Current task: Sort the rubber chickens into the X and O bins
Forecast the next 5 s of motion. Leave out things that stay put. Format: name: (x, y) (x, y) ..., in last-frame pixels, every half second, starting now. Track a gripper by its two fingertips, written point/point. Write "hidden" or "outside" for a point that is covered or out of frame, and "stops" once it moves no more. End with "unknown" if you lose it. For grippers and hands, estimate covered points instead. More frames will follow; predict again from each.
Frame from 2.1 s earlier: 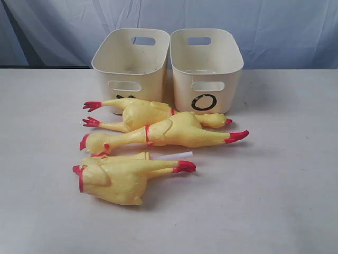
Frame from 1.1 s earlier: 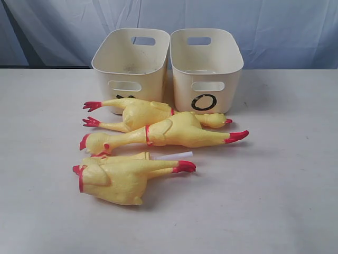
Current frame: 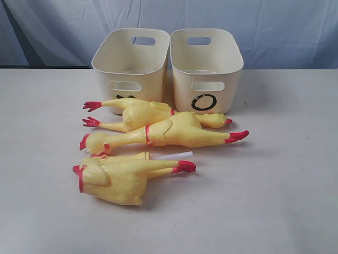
robot's left gripper: outside outside outside outside (1, 49)/(2, 49) outside outside (21, 92)/(21, 93) (103, 130)/(103, 130) (154, 145)/(157, 160) (163, 142)/(171, 176)

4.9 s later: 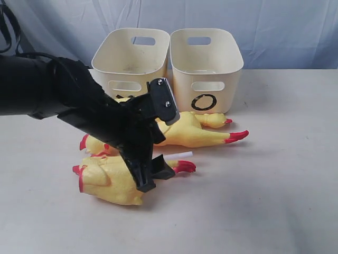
headless rubber chicken body: (126, 180) (126, 180) (126, 180) (124, 182) (120, 186) (124, 115) (132, 26) (127, 15) (119, 28) (120, 48) (132, 71)
robot's left gripper: (164, 142)/(172, 175) (161, 146)/(168, 177) (158, 155)/(163, 181) (158, 167)/(159, 176) (156, 182)/(156, 192) (177, 49)/(182, 57) outside outside outside (118, 16)/(124, 17) (118, 36)/(134, 40)

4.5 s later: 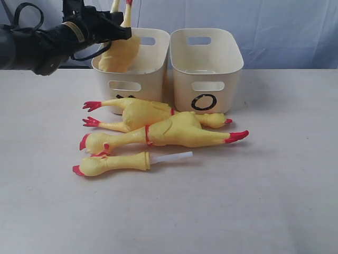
headless rubber chicken body: (120, 48) (132, 71) (133, 75) stops
robot's left gripper: (118, 16)/(124, 17) (118, 36)/(134, 40) (112, 26)/(133, 31) outside/(128, 2) (132, 1)/(132, 1) (126, 50)/(126, 50) (99, 99)/(99, 99) (84, 149)/(84, 149) (79, 158)/(87, 186) (89, 154)/(93, 181) (93, 158)/(97, 182)

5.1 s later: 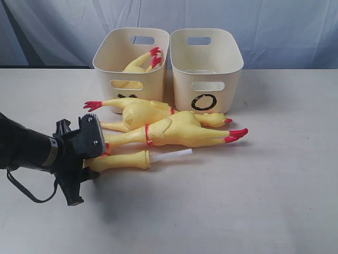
rubber chicken head and neck with white tube: (125, 160) (134, 164) (142, 167) (151, 170) (161, 123) (146, 28) (152, 10) (133, 30) (130, 48) (132, 56) (132, 59)
robot's left gripper: (93, 158)/(97, 179) (98, 167)/(99, 174) (106, 173)/(107, 178) (122, 185)/(122, 190) (136, 146)/(138, 150) (135, 54)/(138, 56) (142, 32)/(145, 34) (128, 48)/(130, 50) (115, 56)/(119, 59) (109, 46)/(125, 56) (81, 15)/(85, 16)

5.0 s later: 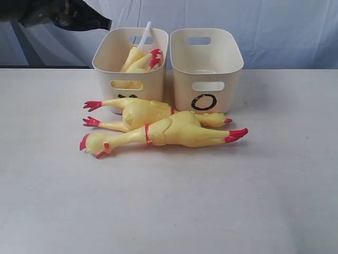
robot's left gripper: (81, 15)/(85, 16) (66, 19)/(66, 19) (26, 33)/(26, 33) outside outside outside stops
robot's right gripper: outside outside outside outside outside outside outside outside (307, 70)/(307, 70) (194, 97)/(194, 97) (129, 143)/(129, 139)

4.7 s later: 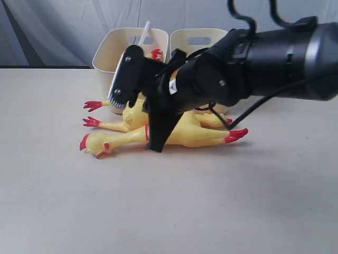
robot's right gripper: (148, 108)/(148, 108) (121, 153)/(119, 131) (114, 145)/(111, 121) (124, 148)/(120, 126) (131, 155)/(126, 134) (129, 153)/(125, 132) (129, 154)/(128, 136) (129, 156)/(128, 134) (133, 152)/(131, 130) (136, 148)/(133, 126) (139, 149)/(137, 129)

